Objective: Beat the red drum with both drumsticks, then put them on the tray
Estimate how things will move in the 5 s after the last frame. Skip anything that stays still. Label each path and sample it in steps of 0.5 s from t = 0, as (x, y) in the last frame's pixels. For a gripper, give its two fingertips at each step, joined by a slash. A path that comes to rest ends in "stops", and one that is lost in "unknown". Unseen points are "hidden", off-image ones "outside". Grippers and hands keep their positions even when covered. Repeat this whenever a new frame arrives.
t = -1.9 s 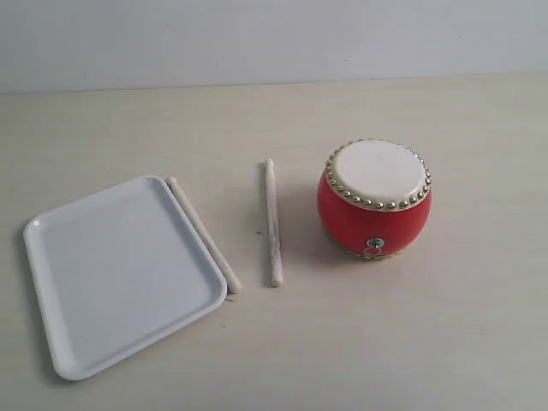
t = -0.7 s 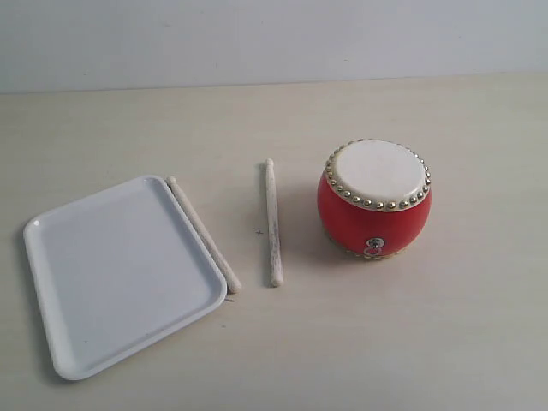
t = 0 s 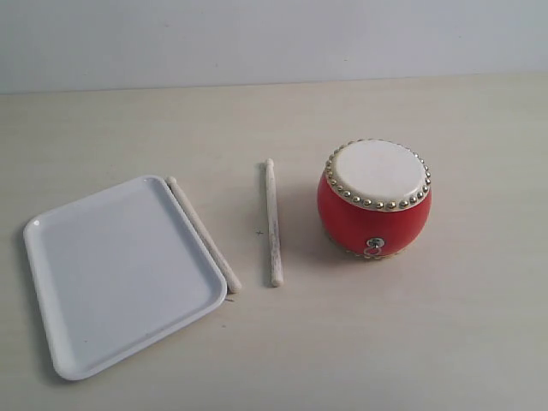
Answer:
robot's left gripper: outside outside outside outside outside outside outside (150, 122)/(158, 125) (227, 161)/(261, 161) (232, 215)/(266, 220) (235, 220)/(271, 223)

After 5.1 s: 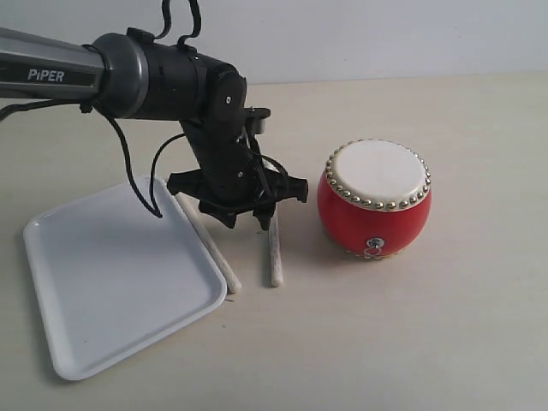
white wooden drumstick: (273, 223) (273, 223) (275, 223) (266, 202) (223, 163) (171, 145) (140, 122) (110, 99) (77, 141) (68, 118) (61, 104)
robot's left gripper: (235, 225)/(271, 228) (258, 231)/(295, 231) (259, 245)/(295, 246) (263, 243)/(277, 244) (204, 180)/(219, 182) (169, 213)/(183, 213) (127, 158)/(140, 155) (121, 120)/(135, 117) (65, 171)/(82, 170) (55, 150)/(72, 151) (47, 138)/(64, 140)
robot's right gripper: outside outside outside outside outside outside outside outside outside outside (328, 92)/(328, 92)

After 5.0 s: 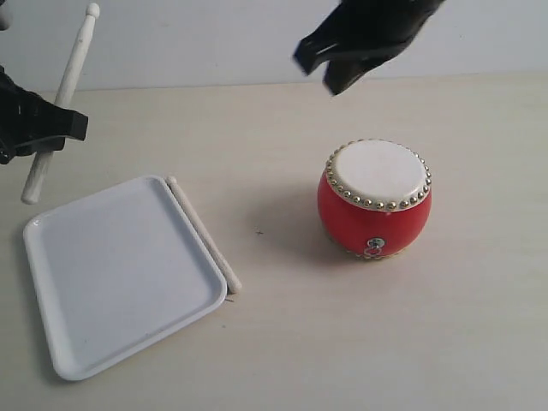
white wooden drumstick: (61, 104) (61, 103) (63, 99) (63, 98) (63, 97) (65, 99) (67, 99) (67, 98) (67, 98) (122, 114) (192, 130)
white wooden drumstick: (204, 235) (204, 235) (204, 235) (204, 235) (204, 235) (204, 235) (207, 233) (212, 224) (218, 213) (297, 199) (390, 214)
white square tray: (122, 275) (122, 275) (122, 275) (122, 275) (122, 275) (122, 275) (120, 275) (115, 278) (108, 282) stops
robot's left gripper: (47, 138)/(64, 140) (47, 137)/(64, 140) (49, 133)/(65, 135) (49, 133)/(66, 135) (49, 132)/(66, 134) (52, 133)/(69, 136) (53, 132)/(70, 134) (53, 132)/(70, 134) (53, 132)/(70, 134) (65, 162)/(80, 167) (184, 184)/(196, 191)
robot's right gripper: (328, 92)/(328, 92) (252, 173)/(252, 173) (239, 238)/(260, 221) (224, 224)/(246, 208) (218, 254)/(245, 235) (216, 260)/(242, 240) (216, 267)/(242, 248) (229, 267)/(248, 252) (239, 248)/(250, 240) (313, 106)/(327, 100) (522, 184)/(541, 176)

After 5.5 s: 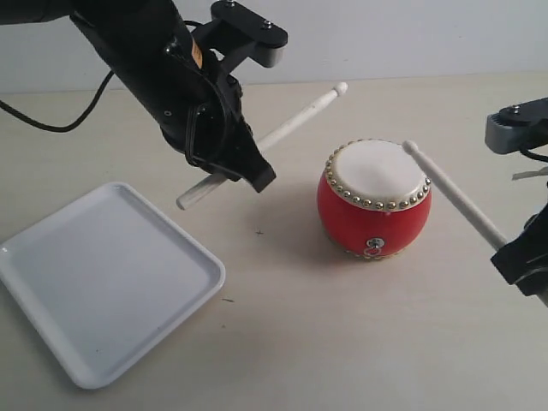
white wooden drumstick: (262, 146) (253, 128) (245, 110) (279, 188) (266, 121) (290, 177) (281, 187) (257, 87) (283, 247) (274, 81) (283, 220)
white wooden drumstick: (483, 229) (481, 238) (479, 248) (491, 131) (477, 224) (490, 122) (477, 131) (456, 212) (529, 73) (438, 258) (508, 56)
robot's left gripper: (233, 164)/(244, 175) (243, 168)/(253, 180) (219, 174)/(229, 186) (250, 191)/(260, 202) (232, 164)/(242, 176) (254, 189)/(264, 200) (246, 215)/(256, 226) (233, 130)/(245, 139) (254, 274)/(263, 284) (248, 116)/(259, 127) (253, 251)/(262, 261)
robot's right gripper: (521, 284)/(537, 276) (511, 285)/(527, 278) (512, 273)/(527, 267) (507, 180)/(523, 174) (502, 274)/(518, 268) (496, 192)/(513, 186) (497, 212)/(513, 206) (480, 272)/(495, 267) (524, 138)/(542, 132) (458, 320)/(473, 316) (504, 129)/(521, 124)

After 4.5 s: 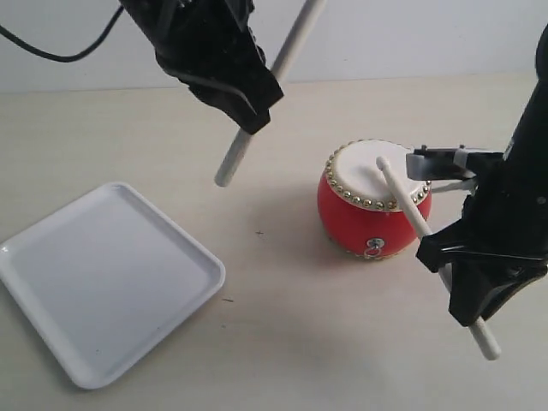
white wooden drumstick: (274, 81) (283, 220) (131, 168) (7, 195) hidden hidden hidden hidden hidden (36, 192) (65, 192)
white wooden drumstick: (438, 258) (508, 56) (334, 127) (183, 186) (132, 182) (141, 194) (150, 225) (148, 245) (139, 253) (147, 246) (138, 252)
robot's left gripper: (248, 116)/(259, 127) (253, 251)/(262, 261) (140, 150)/(152, 156) (13, 224)/(30, 224) outside outside outside outside outside (47, 238)/(61, 234) (94, 231)/(104, 221)
robot's right gripper: (458, 320)/(473, 316) (504, 129)/(521, 124) (387, 189)/(401, 185) (221, 243)/(232, 234) (166, 236)/(177, 228) (177, 246)/(187, 237) (184, 269)/(194, 260) (181, 274)/(198, 260) (181, 226)/(199, 211) (216, 191)/(237, 174) (224, 209)/(247, 194)

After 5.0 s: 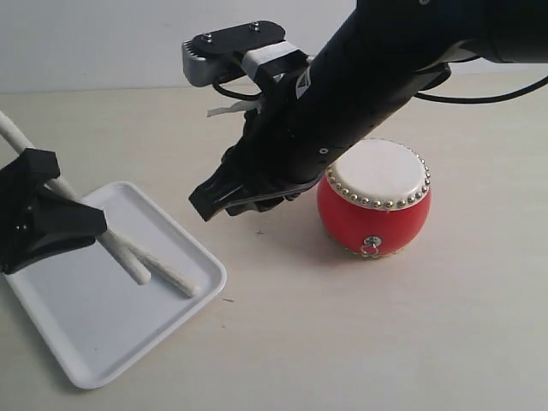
white wooden drumstick: (65, 192) (57, 245) (63, 260) (68, 265) (90, 274) (114, 264) (123, 257) stops
robot's left gripper: (94, 231)/(104, 221) (82, 288)/(93, 276) (93, 298)/(103, 285) (99, 301)/(110, 289) (91, 310)/(118, 279) (114, 250)/(115, 250) outside (14, 125)/(15, 125) (21, 101)/(22, 101) (26, 104)/(27, 104) outside
robot's right gripper: (224, 209)/(247, 194) (224, 209)/(248, 193) (224, 209)/(248, 193) (225, 209)/(248, 193) (225, 209)/(248, 193) (260, 151)/(261, 151) (468, 106)/(468, 106) (531, 172)/(532, 172) stops

